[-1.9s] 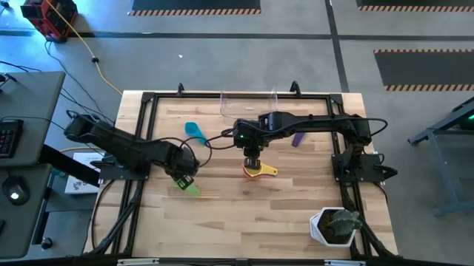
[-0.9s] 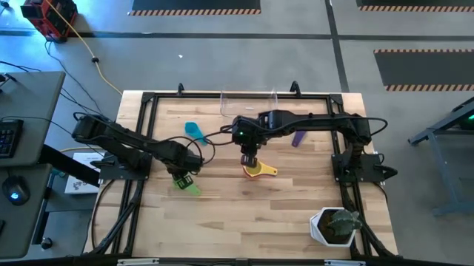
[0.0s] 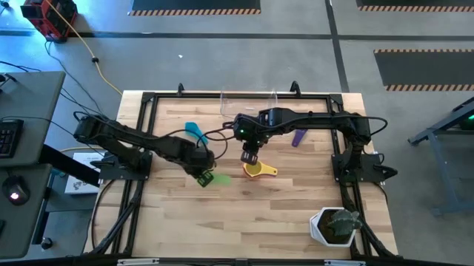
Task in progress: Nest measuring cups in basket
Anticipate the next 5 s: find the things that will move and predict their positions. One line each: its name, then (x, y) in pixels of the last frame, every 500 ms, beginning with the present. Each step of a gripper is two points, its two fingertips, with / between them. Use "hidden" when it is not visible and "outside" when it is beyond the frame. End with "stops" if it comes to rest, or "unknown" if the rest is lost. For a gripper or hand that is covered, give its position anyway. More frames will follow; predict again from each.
green measuring cup: (213, 178) (224, 171) (223, 178) (223, 184) (223, 190) stops
robot's left gripper: (201, 173)/(201, 173) (210, 167)/(210, 167) (209, 173)/(209, 173) (209, 185)/(210, 185) (210, 185)/(211, 186) (212, 187)/(213, 188) (212, 187)/(214, 189) (211, 187)/(213, 189) (194, 177)/(197, 180) (181, 169)/(184, 171) (178, 161)/(181, 162)
robot's right gripper: (245, 150)/(247, 146) (243, 149)/(244, 145) (243, 152)/(244, 149) (244, 153)/(245, 149) (244, 153)/(246, 149) (244, 153)/(245, 149) (244, 155)/(245, 152) (244, 158)/(245, 155) (244, 163)/(246, 160) (230, 169)/(230, 165) (216, 171)/(216, 163)

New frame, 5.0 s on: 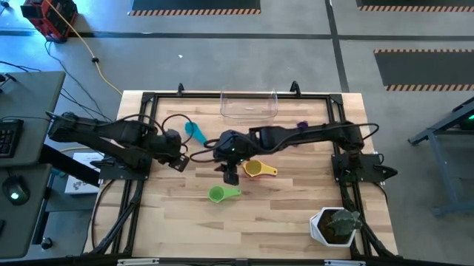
green measuring cup: (224, 194) (224, 194) (224, 194) (225, 194) (227, 185) (232, 165) (247, 159) (256, 160) (259, 166) stops
robot's right gripper: (216, 171)/(216, 163) (218, 185)/(218, 178) (219, 190)/(219, 183) (220, 190)/(220, 188) (220, 181)/(220, 181) (227, 160)/(227, 160) (245, 149)/(245, 149) (254, 151)/(254, 151) (255, 159)/(255, 159) stops

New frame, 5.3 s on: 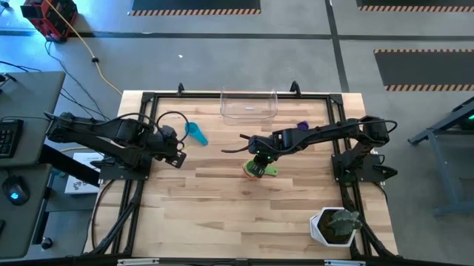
blue measuring cup: (196, 133) (196, 133) (196, 133) (196, 133) (196, 133) (196, 133) (196, 133) (201, 148) (207, 166) (212, 185) (211, 195)
robot's left gripper: (175, 156)/(178, 157) (175, 152)/(178, 155) (176, 135)/(181, 138) (180, 129)/(185, 132) (182, 129)/(186, 131) (183, 127)/(188, 129) (184, 129)/(187, 131) (188, 132)/(188, 132) (198, 151)/(199, 151) (208, 176)/(209, 176) (206, 185)/(206, 185)
robot's right gripper: (255, 162)/(257, 160) (245, 156)/(246, 154) (237, 143)/(239, 141) (235, 137)/(237, 135) (235, 141)/(237, 139) (235, 141)/(237, 139) (236, 141)/(238, 140) (236, 142)/(238, 140) (237, 142)/(239, 140) (237, 147)/(238, 144) (237, 146)/(238, 144)

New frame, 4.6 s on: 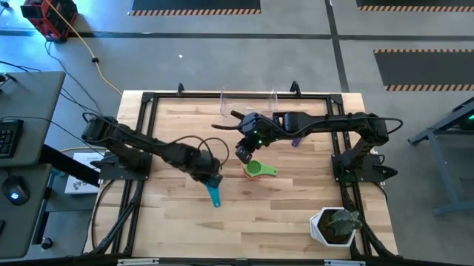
blue measuring cup: (212, 189) (210, 197) stops
robot's left gripper: (208, 179)/(208, 179) (206, 185)/(206, 185) (204, 187)/(204, 187) (204, 186)/(205, 187) (202, 188)/(205, 190) (202, 188)/(204, 190) (193, 182)/(195, 185) (184, 172)/(186, 175) (178, 161)/(180, 164) stops
robot's right gripper: (237, 147)/(238, 145) (237, 146)/(238, 143) (237, 146)/(238, 143) (237, 146)/(238, 143) (237, 146)/(238, 143) (237, 146)/(238, 143) (236, 154)/(238, 152) (223, 157)/(225, 155) (214, 157)/(216, 155) (208, 171)/(211, 170) (209, 183)/(211, 182)

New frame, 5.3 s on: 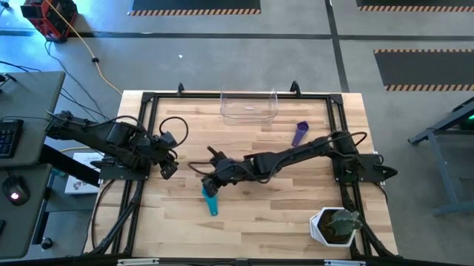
blue measuring cup: (210, 198) (210, 198) (210, 198) (210, 198) (210, 198) (211, 198) (211, 199) (215, 195) (222, 189) (231, 184) (244, 175)
robot's right gripper: (202, 180)/(204, 178) (204, 180)/(206, 178) (204, 186)/(207, 183) (206, 182)/(208, 177) (208, 182)/(210, 177) (211, 187)/(213, 181) (213, 188)/(215, 183) (213, 186)/(213, 186) (213, 178)/(213, 178) (226, 171)/(226, 171) (236, 163)/(236, 163)

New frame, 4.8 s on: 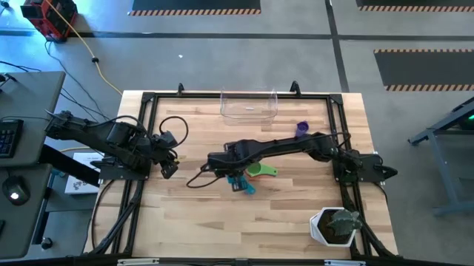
blue measuring cup: (240, 183) (249, 163) (258, 166) (264, 162) (270, 162) (267, 166) (263, 168) stops
robot's left gripper: (177, 160)/(178, 162) (177, 158)/(179, 160) (177, 156)/(180, 158) (178, 155)/(180, 157) (178, 155)/(180, 157) (178, 155)/(180, 156) (178, 154)/(180, 156) (178, 154)/(180, 156) (178, 154)/(180, 156) (178, 153)/(180, 155) (178, 149)/(181, 151)
robot's right gripper: (232, 169)/(232, 169) (240, 153)/(240, 153) (245, 157)/(245, 157) (252, 155)/(252, 155) (260, 154)/(260, 154) (253, 161)/(253, 161) (250, 164)/(250, 164) (249, 163)/(248, 162) (249, 160)/(247, 158) (251, 150)/(250, 147) (267, 124)/(269, 122)

